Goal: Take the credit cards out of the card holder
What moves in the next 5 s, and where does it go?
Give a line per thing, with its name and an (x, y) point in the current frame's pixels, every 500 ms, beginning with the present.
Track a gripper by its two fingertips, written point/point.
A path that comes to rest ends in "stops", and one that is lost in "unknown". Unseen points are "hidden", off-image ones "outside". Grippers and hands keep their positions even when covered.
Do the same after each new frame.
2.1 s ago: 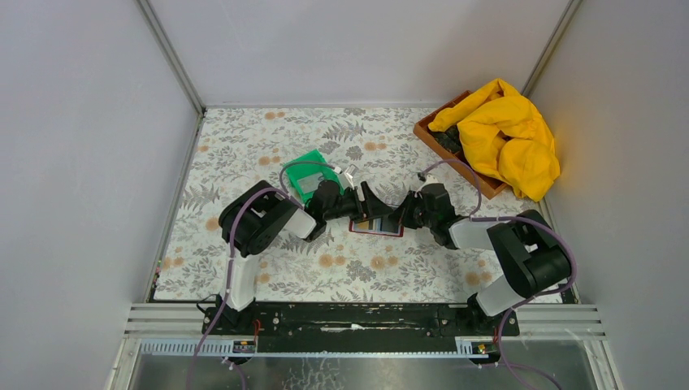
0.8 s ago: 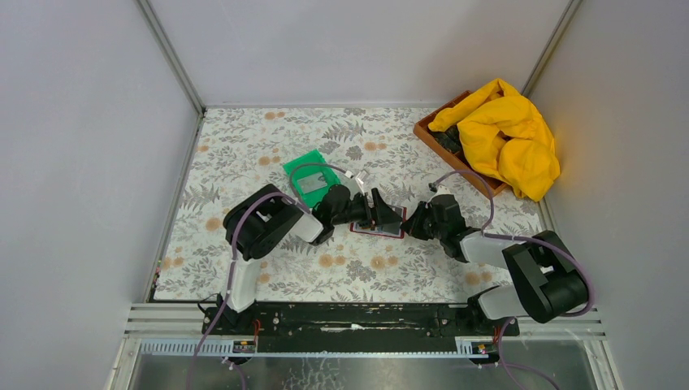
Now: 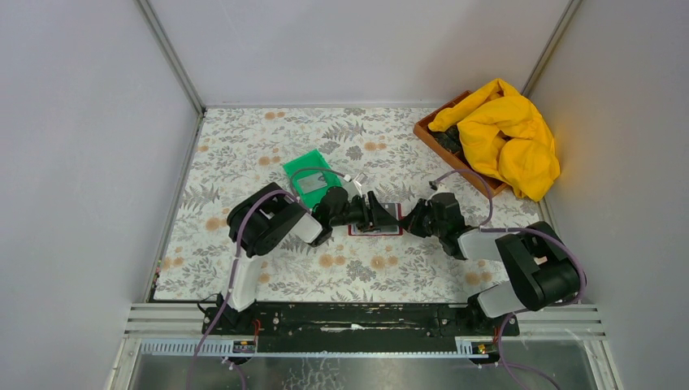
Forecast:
black credit card: (389, 219) (382, 217) (378, 217) (375, 217) (373, 216) (372, 215) (371, 215) (359, 206) (343, 186) (322, 169) (330, 163)
robot's left gripper: (389, 223)/(397, 219) (383, 222)/(391, 218) (379, 221)/(385, 218) (374, 222)/(379, 219) (372, 223)/(374, 222) (370, 223)/(373, 221) (367, 222)/(369, 222) (365, 222)/(365, 222) (342, 199)/(342, 199) (317, 170)/(317, 170) (326, 178)/(326, 178)

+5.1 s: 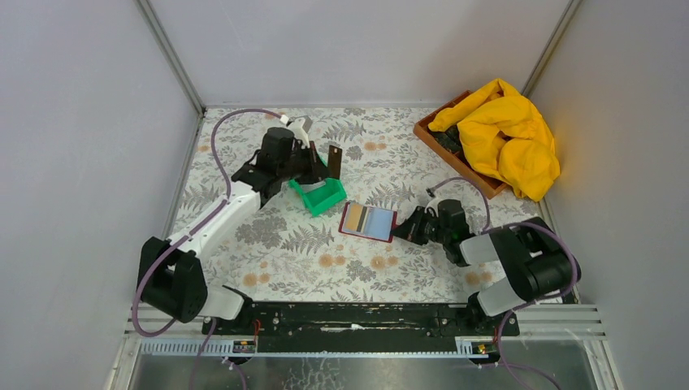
black credit card: (335, 162) (356, 200) (369, 199) (375, 205) (377, 207) (377, 208) (376, 206) (356, 195) (324, 179) (313, 179) (318, 178)
robot's left gripper: (332, 173)/(332, 173) (350, 209)/(350, 209) (360, 210)/(360, 210) (368, 217)/(368, 217) (369, 214)/(370, 215) (367, 204)/(367, 204) (367, 204)/(367, 204) (353, 183)/(353, 183) (320, 173)/(320, 173) (309, 174)/(309, 174) (314, 177)/(314, 177)
robot's right gripper: (391, 231)/(391, 231) (383, 206)/(385, 201) (382, 209)/(383, 204) (382, 207)/(382, 207) (382, 208)/(382, 208) (382, 210)/(382, 210) (382, 211)/(382, 209) (385, 209)/(389, 207) (386, 212)/(391, 211) stops

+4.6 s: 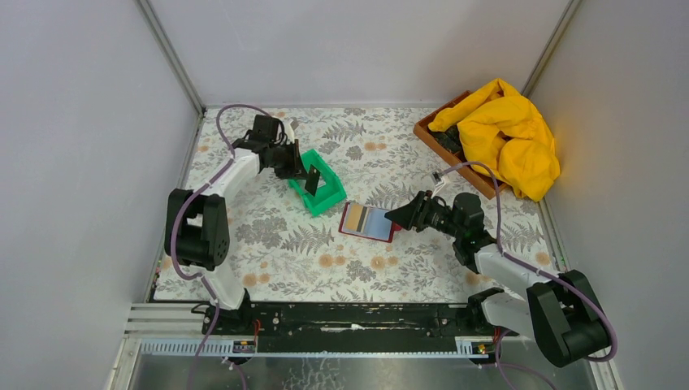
robot's left gripper: (308, 176)/(308, 176) (315, 173)/(315, 173) (300, 173)/(313, 172) (323, 165)/(323, 165) (355, 204)/(370, 209) (345, 205)/(364, 210) (341, 206)/(362, 210) (346, 203)/(365, 207) (319, 185)/(338, 187) (290, 197)/(310, 194) (288, 200)/(310, 197)
robot's right gripper: (385, 214)/(390, 213) (385, 214)/(389, 214) (384, 215)/(389, 215) (384, 216)/(389, 216) (397, 222)/(397, 222) (378, 239)/(378, 239) (386, 234)/(386, 234) (396, 219)/(396, 219) (361, 178)/(372, 177) (321, 178)/(332, 173) (328, 174)/(333, 171)

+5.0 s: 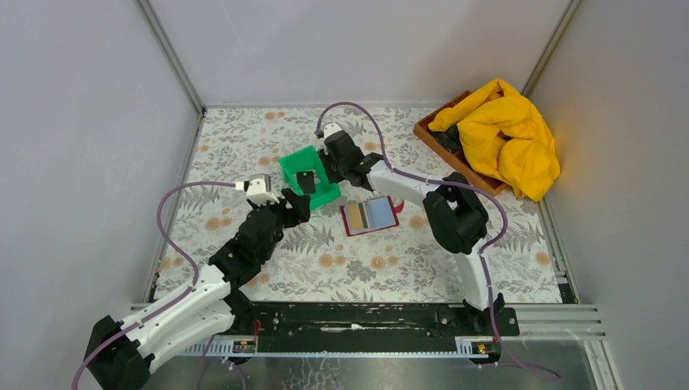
red card holder: (369, 217) (369, 217) (369, 217) (369, 217) (369, 217) (369, 217) (369, 218) (368, 226) (370, 227) (369, 233) (375, 239)
green plastic bin: (310, 178) (311, 177) (323, 176) (347, 171) stops
black credit card: (306, 182) (307, 180) (322, 179) (346, 174) stops
gold credit card: (356, 218) (356, 218) (356, 218) (356, 218) (356, 218) (356, 218) (356, 218) (355, 221) (357, 222) (358, 230) (361, 239)
silver credit card: (308, 180) (309, 178) (323, 177) (346, 170) stops
robot's left gripper: (288, 200)/(310, 197) (290, 200)/(311, 198) (294, 204)/(315, 202) (300, 204)/(321, 203) (312, 209)/(332, 210) (315, 209)/(335, 209) (315, 212)/(334, 212) (328, 216)/(345, 219) (342, 215)/(351, 217) (349, 226)/(357, 229) (348, 234)/(356, 236)
robot's right gripper: (328, 174)/(333, 171) (332, 172)/(332, 172) (345, 172)/(345, 172) (364, 171)/(369, 170) (373, 172)/(380, 171) (389, 185)/(389, 185) (384, 200)/(384, 200) (384, 210)/(384, 210) (374, 209)/(374, 209) (370, 214)/(370, 214) (374, 215)/(378, 214)

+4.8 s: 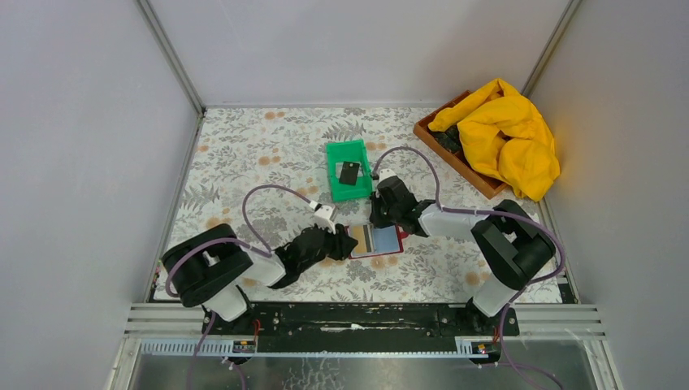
robot's right gripper: (371, 219)/(371, 219) (369, 234)/(378, 232) (368, 238)/(373, 237) (366, 241)/(373, 239) stops

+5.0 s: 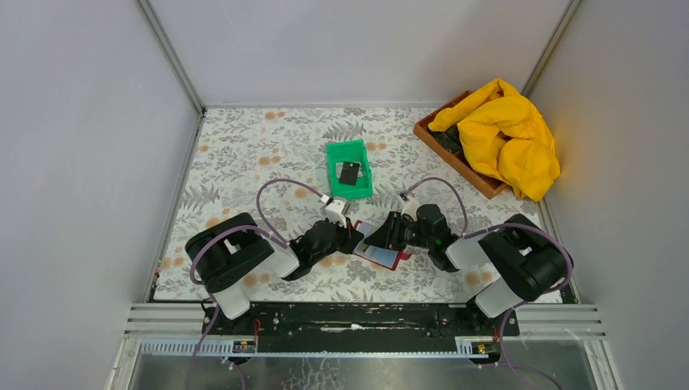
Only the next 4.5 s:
gold credit card: (368, 240) (375, 242) (382, 236) (386, 232) (375, 237) (369, 222) (350, 168) (354, 161) (353, 167) hidden
robot's left gripper: (364, 235)/(364, 235) (364, 235)/(364, 235) (361, 238)/(361, 238) (357, 219)/(372, 229) (371, 233)/(375, 239) (366, 225)/(366, 225) (348, 162)/(348, 162) (353, 157)/(353, 157) (351, 161)/(355, 160) (346, 159)/(351, 158)
robot's right gripper: (365, 240)/(369, 240) (375, 246)/(375, 246) (389, 237)/(389, 237) (385, 238)/(385, 238) (377, 245)/(377, 245) (378, 242)/(380, 238) (383, 237)/(390, 233) stops

